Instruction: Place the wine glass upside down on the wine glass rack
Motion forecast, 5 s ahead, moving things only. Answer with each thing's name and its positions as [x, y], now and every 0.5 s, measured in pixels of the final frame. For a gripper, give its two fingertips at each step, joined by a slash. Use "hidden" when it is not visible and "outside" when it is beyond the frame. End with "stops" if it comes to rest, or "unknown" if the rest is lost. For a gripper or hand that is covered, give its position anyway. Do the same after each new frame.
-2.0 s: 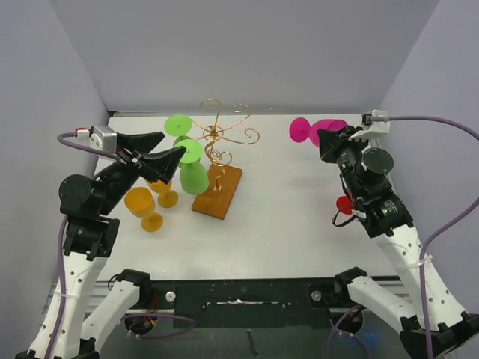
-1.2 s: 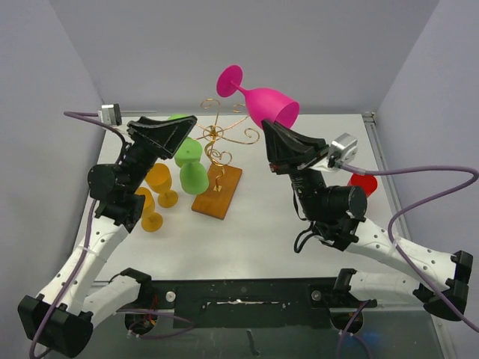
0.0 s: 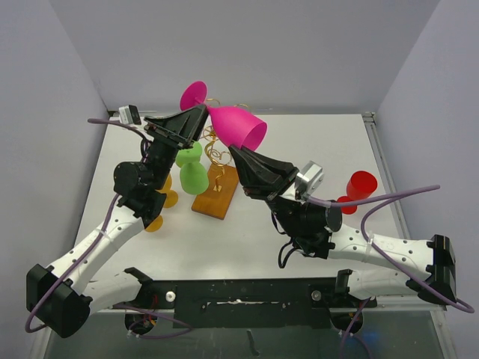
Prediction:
pink wine glass: [230, 122] [224, 126] [219, 128] [221, 134] [224, 141] [228, 147] [232, 149] [233, 147] [243, 137] [272, 114] [298, 94]
robot's left gripper: [205, 105]/[202, 104] [204, 106]/[202, 105] [197, 103]/[197, 103] [203, 102]/[203, 102] [223, 118]/[223, 118] [229, 136]/[230, 136] [232, 140]/[232, 140] [233, 139]/[233, 139] [226, 128]/[232, 145] [185, 110]/[201, 125] [132, 150]/[151, 154]
robot's right gripper: [233, 144]/[233, 144] [226, 148]/[226, 148] [220, 159]/[224, 155] [239, 168]/[259, 150] [249, 135]/[272, 122] [232, 128]/[251, 123] [239, 126]/[246, 127] [234, 128]/[236, 129] [235, 127]/[235, 127] [271, 103]/[271, 103] [295, 81]/[295, 81]

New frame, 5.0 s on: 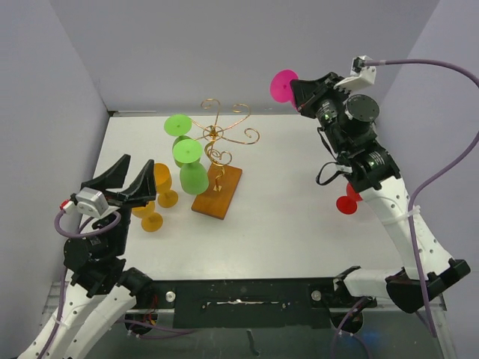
pink wine glass: [298, 94] [273, 99] [253, 99] [240, 98] [234, 104] [233, 114] [233, 119] [237, 124] [240, 127] [253, 123] [258, 120]
robot's left gripper: [132, 153]/[151, 157] [123, 160]/[141, 163] [127, 160]/[145, 164] [128, 161]/[145, 165] [126, 161]/[144, 165] [126, 161]/[143, 165] [125, 161]/[142, 165] stops
robot's right gripper: [294, 81]/[294, 81] [268, 82]/[268, 82] [248, 83]/[248, 83] [232, 84]/[232, 84] [227, 87]/[227, 87] [226, 98]/[226, 98] [226, 100]/[226, 100] [224, 110]/[224, 110] [233, 110]/[233, 110] [246, 105]/[246, 105] [253, 100]/[253, 100]

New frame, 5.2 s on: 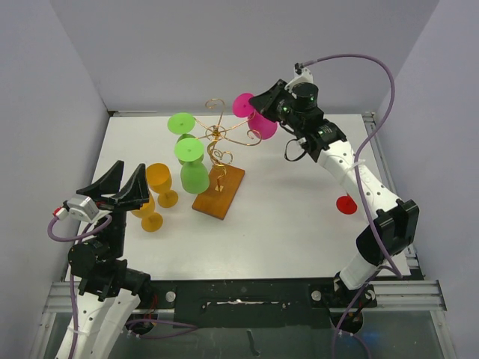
pink wine glass: [257, 120] [251, 123] [243, 128] [240, 130] stops
red wine glass: [358, 190] [358, 190] [358, 190] [358, 190] [358, 190] [358, 190] [356, 189] [354, 187] [353, 186] [351, 184] [341, 173]
robot's left gripper: [124, 159]/[141, 161] [124, 159]/[141, 161] [124, 159]/[141, 161] [124, 159]/[141, 161] [128, 158]/[144, 160] [128, 158]/[145, 160] [128, 158]/[145, 160] [128, 158]/[145, 160] [128, 158]/[145, 161] [131, 158]/[147, 161] [145, 151]/[159, 156]
robot's right gripper: [252, 100]/[252, 100] [247, 101]/[249, 101] [245, 99]/[252, 103] [251, 94]/[263, 100] [309, 124]/[322, 130] [353, 174]/[364, 179] [352, 183]/[361, 187] [354, 175]/[366, 181] [344, 174]/[352, 177] [346, 175]/[346, 176] [341, 164]/[341, 164]

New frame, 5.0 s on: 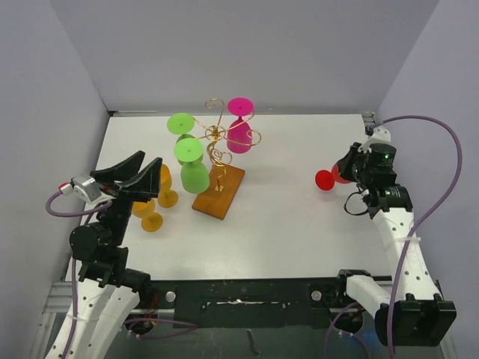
red wine glass: [341, 173] [320, 137] [314, 110] [306, 102] [296, 109] [290, 112] [285, 114] [280, 116] [277, 120] [275, 132] [278, 148]
robot's left gripper: [145, 150]/[159, 155] [170, 112]/[177, 116] [226, 117]/[229, 119] [265, 109]/[269, 107] [266, 102]/[271, 97] [266, 97]/[268, 95] [264, 93]/[265, 92] [264, 92]/[264, 91] [261, 92]/[261, 92] [271, 108]/[271, 108] [286, 132]/[286, 132]
robot's right gripper: [340, 162]/[340, 162] [319, 135]/[320, 135] [326, 114]/[326, 114] [315, 118]/[315, 118] [307, 124]/[307, 124] [305, 136]/[305, 136] [299, 142]/[299, 142] [290, 142]/[291, 142] [299, 151]/[313, 140] [327, 135]/[344, 127] [299, 128]/[311, 124]

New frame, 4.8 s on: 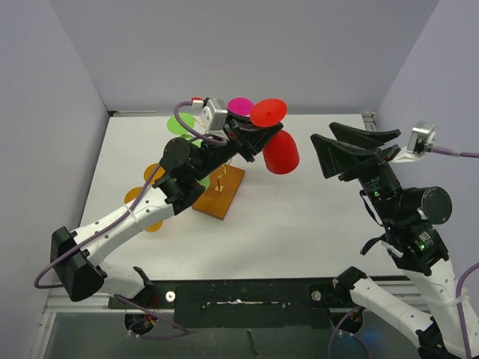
red wine glass: [278, 142] [279, 154] [278, 154] [278, 153] [292, 142] [293, 133] [282, 134] [273, 134] [265, 136] [259, 136] [253, 139]
robot's left gripper: [280, 121]/[280, 121] [290, 141]/[290, 142] [293, 146]/[293, 146] [287, 141]/[291, 151] [265, 133]/[278, 153] [208, 131]/[227, 147] [169, 151]/[190, 163] [161, 156]/[182, 166] stops
robot's right gripper: [312, 131]/[327, 122] [294, 130]/[300, 131] [295, 138]/[295, 138] [294, 139]/[294, 139] [308, 129]/[308, 129] [305, 122]/[305, 122] [285, 121]/[285, 121] [274, 117]/[274, 117] [266, 117]/[266, 117] [259, 120]/[259, 120] [250, 122]/[250, 122]

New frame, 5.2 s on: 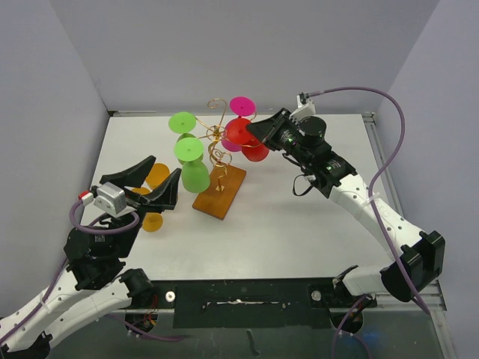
red wine glass: [250, 143] [251, 144] [256, 147] [262, 150] [265, 148] [266, 146] [259, 146] [247, 154] [250, 154] stops
robot's left gripper: [158, 156]/[179, 166] [161, 155]/[182, 165] [163, 155]/[184, 164] [163, 155]/[184, 164] [162, 155]/[183, 164] [162, 155]/[183, 163] [163, 155]/[184, 163] [163, 152]/[189, 159] [146, 152]/[165, 150] [132, 160]/[141, 156] [140, 173]/[151, 170]
robot's right gripper: [248, 127]/[248, 127] [249, 129]/[249, 129] [255, 135]/[255, 135] [261, 133]/[261, 134] [265, 131]/[265, 131] [267, 129]/[267, 129] [262, 126]/[263, 127] [261, 126]/[268, 130] [278, 127]/[288, 134] [289, 139]/[299, 145] [291, 153]/[302, 158]

